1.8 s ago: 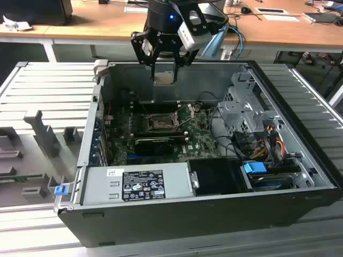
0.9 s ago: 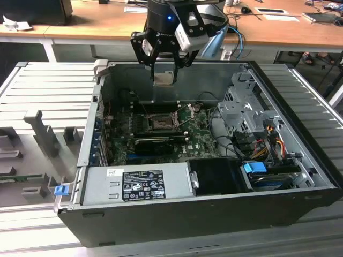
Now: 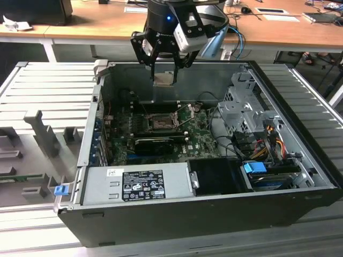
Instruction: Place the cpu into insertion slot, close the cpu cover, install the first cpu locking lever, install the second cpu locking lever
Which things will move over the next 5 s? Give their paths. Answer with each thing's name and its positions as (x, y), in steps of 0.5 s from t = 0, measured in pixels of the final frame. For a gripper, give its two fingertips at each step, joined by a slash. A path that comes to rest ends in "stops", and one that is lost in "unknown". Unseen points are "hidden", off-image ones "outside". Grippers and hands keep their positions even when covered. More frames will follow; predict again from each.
gripper: (173, 81)/(155, 80) (173, 82)/(155, 80) (174, 82)/(155, 79) (174, 82)/(155, 79) (174, 83)/(156, 79) (174, 84)/(157, 80) (174, 86)/(157, 81) (174, 87)/(158, 82) (174, 89)/(158, 83) stops

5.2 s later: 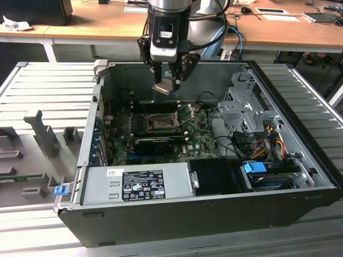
silver CPU chip: (165, 87) (165, 87) (165, 88) (165, 88) (166, 89) (166, 89) (166, 90) (167, 92) (167, 93) (167, 97) (167, 101)
gripper: (174, 91)/(159, 83) (174, 92)/(160, 83) (174, 93)/(161, 84) (174, 94)/(162, 84) (174, 94)/(163, 85) (174, 95)/(163, 85) (173, 97)/(165, 87) (173, 98)/(166, 87) (172, 100)/(167, 88) (171, 103)/(167, 92) (170, 107)/(167, 95)

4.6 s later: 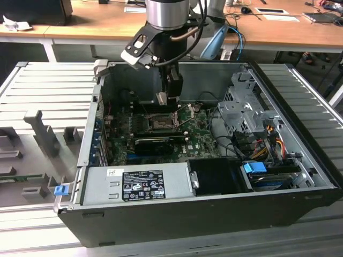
silver CPU chip: (167, 98) (167, 102) (166, 107) (166, 110) (166, 112) (165, 114) (164, 116) (164, 117) (163, 119) stops
gripper: (171, 105)/(167, 93) (170, 107)/(168, 96) (168, 113)/(167, 102) (167, 117)/(166, 105) (167, 118)/(166, 106) (166, 122)/(165, 110) (166, 122)/(165, 111) (165, 122)/(164, 111) (164, 124)/(163, 113) (163, 125)/(162, 114) (163, 127)/(162, 116)

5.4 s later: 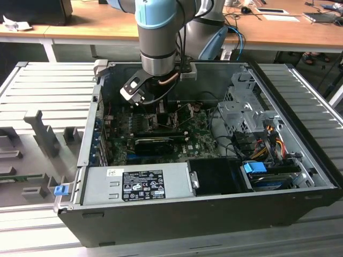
gripper: (162, 127)/(162, 117) (162, 128)/(162, 117) (162, 129)/(162, 117) (163, 127)/(162, 114) (162, 122)/(162, 119) (162, 120)/(162, 119) (162, 119)/(162, 119) (164, 119)/(164, 119) (165, 117)/(165, 117) (165, 115)/(165, 115) (166, 115)/(166, 114)

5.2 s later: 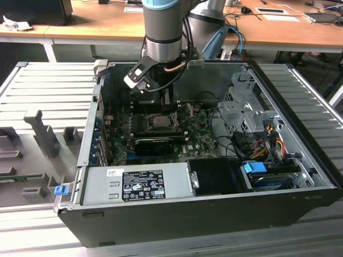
gripper: (166, 114)/(166, 114) (167, 113)/(167, 113) (168, 111)/(168, 111) (168, 110)/(168, 110) (169, 108)/(169, 108) (170, 107)/(170, 107) (172, 107)/(172, 107) (174, 107)/(174, 107) (180, 107)/(180, 107) (181, 107)/(181, 107) (189, 108)/(189, 108)

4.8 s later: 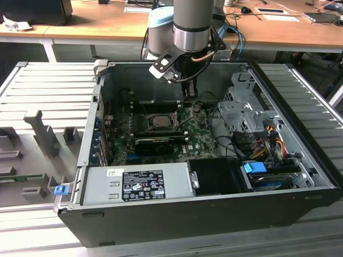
metal CPU socket cover: (184, 115) (183, 114) (183, 114) (182, 113) (181, 113) (179, 112) (177, 112) (175, 111) (163, 120) stops
gripper: (186, 108)/(186, 107) (196, 108)/(196, 108) (199, 109)/(199, 109) (194, 111)/(194, 111) (193, 111)/(193, 111) (190, 111)/(190, 111) (185, 111)/(185, 111) (181, 111)/(181, 111) (174, 112)/(174, 112) (168, 112)/(168, 112) (164, 112)/(164, 112)

